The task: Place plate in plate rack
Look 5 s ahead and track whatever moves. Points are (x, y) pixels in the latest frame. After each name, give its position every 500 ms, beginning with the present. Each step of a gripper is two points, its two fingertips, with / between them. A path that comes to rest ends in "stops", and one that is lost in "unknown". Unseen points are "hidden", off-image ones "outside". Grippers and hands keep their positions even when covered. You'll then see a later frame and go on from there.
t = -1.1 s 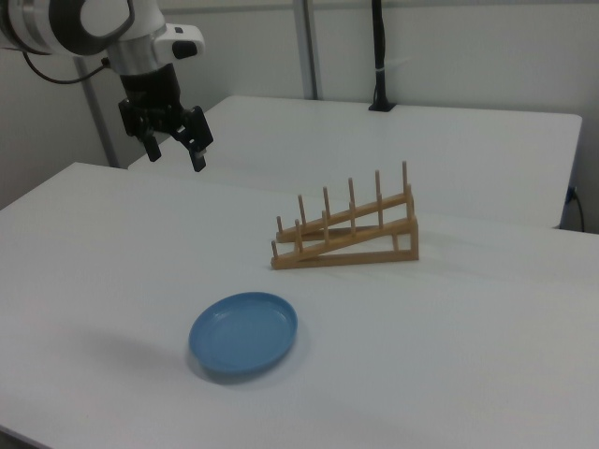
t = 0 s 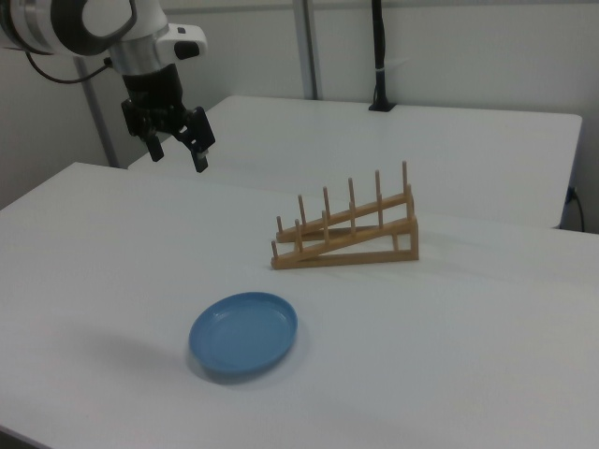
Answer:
blue plate: (243, 333) (243, 333) (243, 333) (243, 333) (243, 333) (243, 333) (248, 328) (264, 286) (285, 231) (306, 182) (327, 163)
gripper: (202, 169)/(162, 160) (231, 173)/(183, 172) (289, 230)/(240, 228) (306, 289)/(259, 284) (320, 328)/(275, 322) (316, 342)/(284, 337) (300, 339)/(296, 338) (305, 318)/(301, 318) (315, 243)/(312, 243) (351, 155)/(348, 155) (369, 127)/(366, 128)

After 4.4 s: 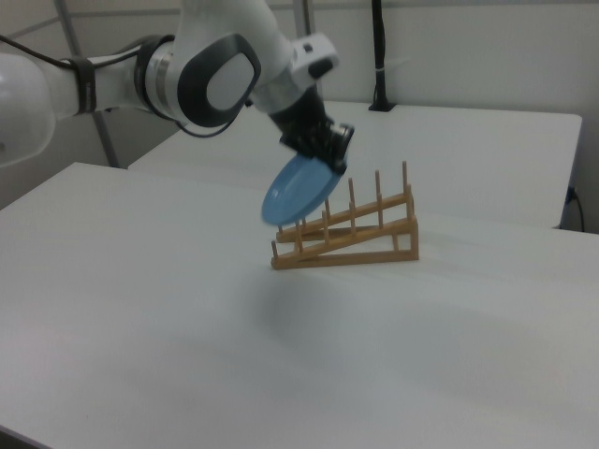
blue plate: (302, 186) (323, 166) (344, 147) (345, 152) (344, 162) (343, 171) (342, 179) (342, 186) (342, 193) stops
gripper: (344, 168)/(342, 168) (368, 132)/(366, 132) (364, 126)/(363, 127) (356, 129)/(355, 130) (351, 143)/(350, 143) (351, 151)/(349, 152) (353, 148)/(341, 156) (343, 129)/(320, 130) (298, 132)/(284, 109) (206, 165)/(209, 137) (170, 172)/(162, 149)

